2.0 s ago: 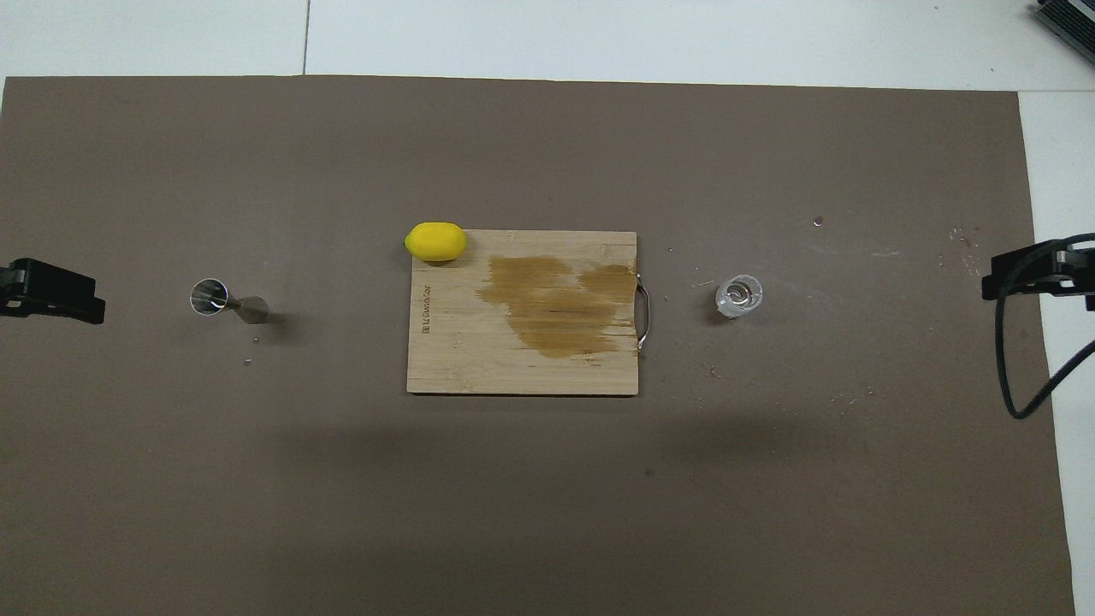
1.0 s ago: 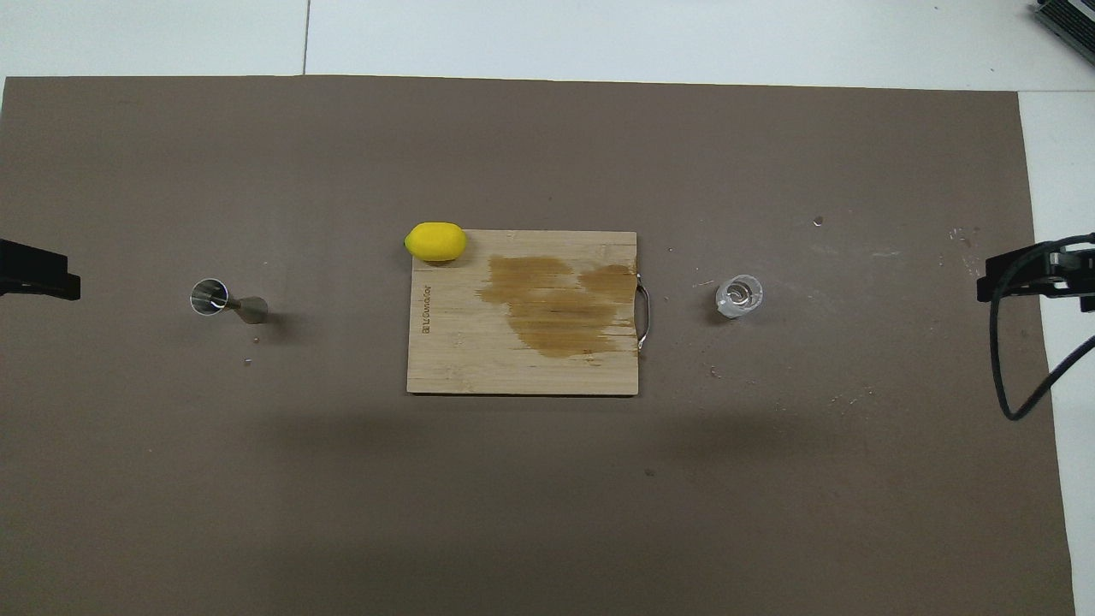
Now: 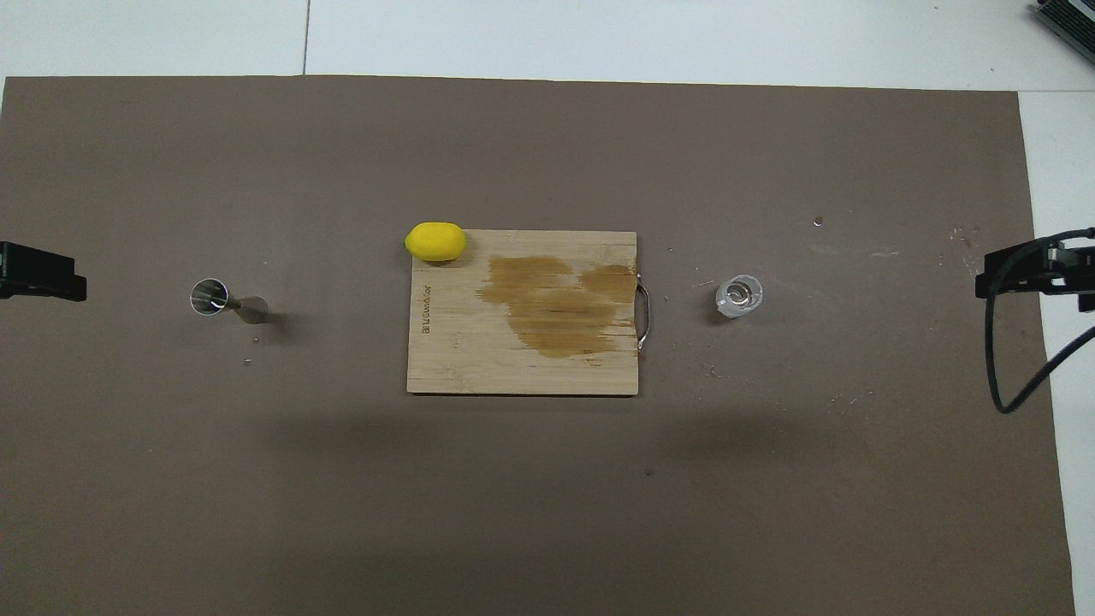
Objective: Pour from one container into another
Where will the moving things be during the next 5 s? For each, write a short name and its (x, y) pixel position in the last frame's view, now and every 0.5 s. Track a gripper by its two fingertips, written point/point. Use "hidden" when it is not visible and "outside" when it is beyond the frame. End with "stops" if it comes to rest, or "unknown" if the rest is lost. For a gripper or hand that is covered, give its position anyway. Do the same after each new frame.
robot's left gripper: (73, 287)/outside outside outside outside (34, 266)/(11, 282) (57, 301)/(55, 292) (88, 315)/(94, 284) (91, 324)/(102, 279) (98, 321)/(108, 267) (120, 327)/(123, 264) (155, 343)/(151, 280)
robot's right gripper: (1083, 299)/(985, 286) (1072, 298)/(975, 287) (1068, 304)/(975, 284) (988, 324)/(927, 276) (898, 325)/(877, 258) (918, 309)/(915, 241) (875, 346)/(870, 277) (837, 353)/(837, 288) (798, 345)/(793, 285) (774, 337)/(769, 278) (766, 324)/(764, 266)

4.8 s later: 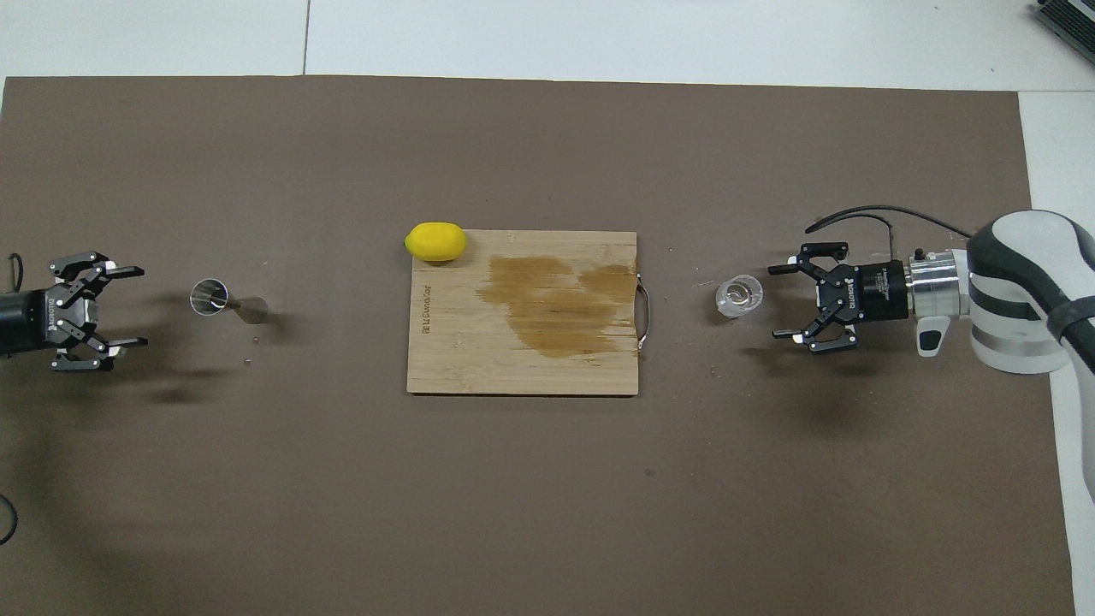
small clear glass: (737, 296) (737, 296) (737, 296) (737, 296) (737, 296) (737, 301) (737, 291) (737, 269) (737, 257) (747, 242) (747, 238)
robot's left gripper: (143, 338)/(140, 274) (174, 341)/(169, 279) (195, 334)/(189, 272) (205, 330)/(198, 269) (222, 330)/(216, 268) stops
robot's right gripper: (772, 330)/(768, 271) (756, 322)/(754, 265) (744, 327)/(740, 270) (740, 327)/(736, 270) (735, 328)/(731, 273) (728, 317)/(725, 285) (728, 308)/(727, 277) (728, 281)/(728, 247) (718, 280)/(719, 246) (733, 257)/(737, 223) (728, 256)/(732, 222)

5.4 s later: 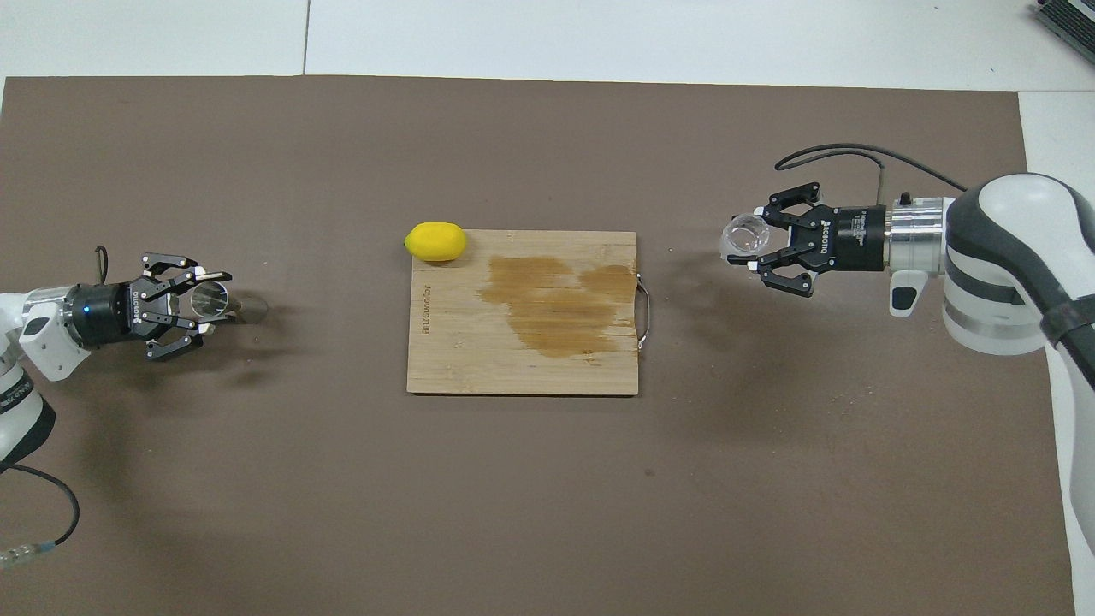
steel jigger: (228, 303) (219, 303) (225, 301) (235, 303) (261, 299) (324, 291) (419, 287) (487, 289) (515, 293) (534, 298) (538, 301)
small clear glass: (744, 238) (741, 238) (741, 234) (745, 234) (758, 234) (765, 234) stops
robot's left gripper: (229, 318)/(226, 274) (231, 306)/(229, 285) (240, 302)/(239, 286) (252, 303)/(252, 287) (285, 298)/(285, 282) (354, 286)/(353, 269) (458, 280)/(455, 264) (530, 281)/(525, 266) (554, 281)/(548, 265) (577, 287)/(570, 272) (578, 290)/(571, 276)
robot's right gripper: (728, 256)/(732, 222) (725, 257)/(729, 222) (726, 253)/(730, 218) (728, 252)/(732, 218) (740, 253)/(744, 216) (751, 253)/(755, 216) stops

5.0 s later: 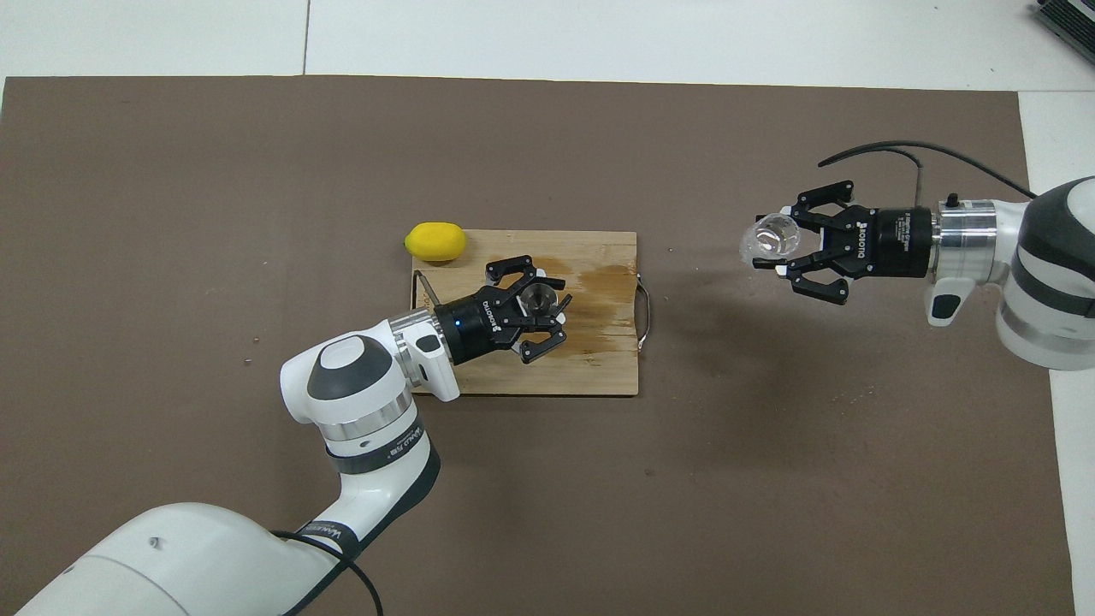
small clear glass: (770, 241) (765, 243) (763, 243) (760, 243) (713, 248) (692, 250) (695, 247) (696, 246) (673, 249) (624, 260) (590, 269)
robot's left gripper: (578, 291)/(571, 276) (583, 285)/(576, 270) (582, 303)/(559, 256) (569, 302)/(541, 245) (543, 304)/(515, 248) (545, 310)/(517, 253) (544, 322)/(517, 266) (539, 343)/(513, 286) (493, 357)/(470, 298) (406, 359)/(386, 294) (267, 386)/(256, 314)
robot's right gripper: (752, 260)/(755, 222) (746, 263)/(749, 225) (745, 263)/(748, 225) (743, 262)/(746, 224) (695, 270)/(696, 231) (675, 271)/(676, 232) (678, 270)/(680, 231) (681, 269)/(682, 230) (663, 271)/(665, 232) (611, 280)/(613, 242) (577, 288)/(580, 250)

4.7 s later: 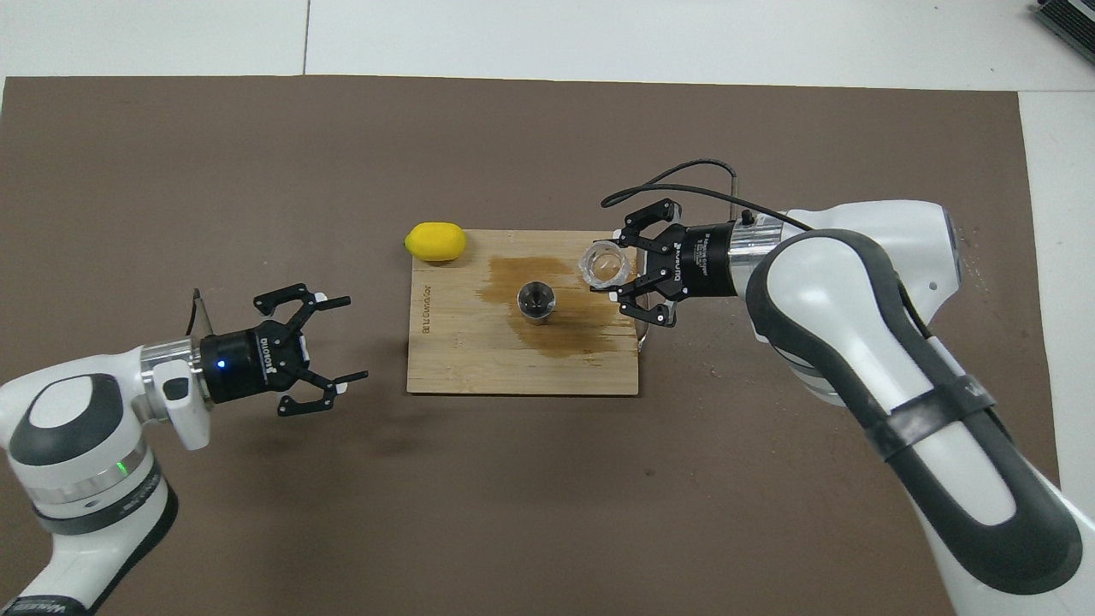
small clear glass: (604, 265) (582, 270) (577, 276) (580, 280) (578, 278) (574, 280) (569, 285) (566, 281) (563, 278) (560, 281) (556, 284)
robot's left gripper: (364, 367)/(346, 300) (221, 389)/(214, 313) (91, 393)/(92, 311) (34, 397)/(26, 316) (3, 377)/outside (17, 342)/outside (39, 321)/outside (22, 281)/outside (14, 281)/outside (19, 301)/outside (20, 301)/outside
robot's right gripper: (593, 286)/(595, 248) (572, 290)/(575, 252) (572, 296)/(574, 258) (572, 301)/(573, 264) (573, 301)/(573, 263) (576, 299)/(575, 260) (569, 304)/(567, 265) stops

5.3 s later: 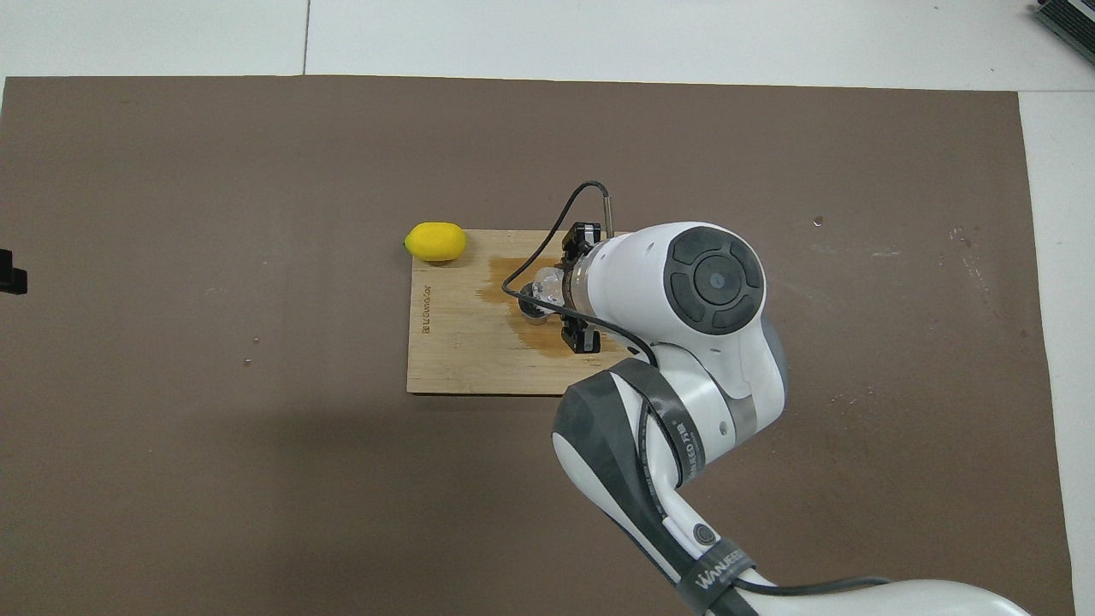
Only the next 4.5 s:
small clear glass: (553, 287) (553, 291) (554, 291) (553, 292) (553, 293) (553, 294) (551, 296) (554, 289) (557, 280) (588, 243)
robot's left gripper: (12, 280)/outside (14, 266)/outside (25, 261)/outside (46, 255)/outside (67, 253)/outside (73, 281)/outside (62, 292)/outside (53, 281)/outside (82, 277)/outside (103, 275)/(1, 285)
robot's right gripper: (562, 306)/(562, 268) (564, 306)/(564, 268) (566, 305)/(566, 267) (567, 305)/(567, 267) (566, 306)/(565, 269) (566, 307)/(565, 270) (565, 309)/(564, 271) (564, 309)/(563, 271) (567, 299)/(568, 260) (576, 268)/(581, 227)

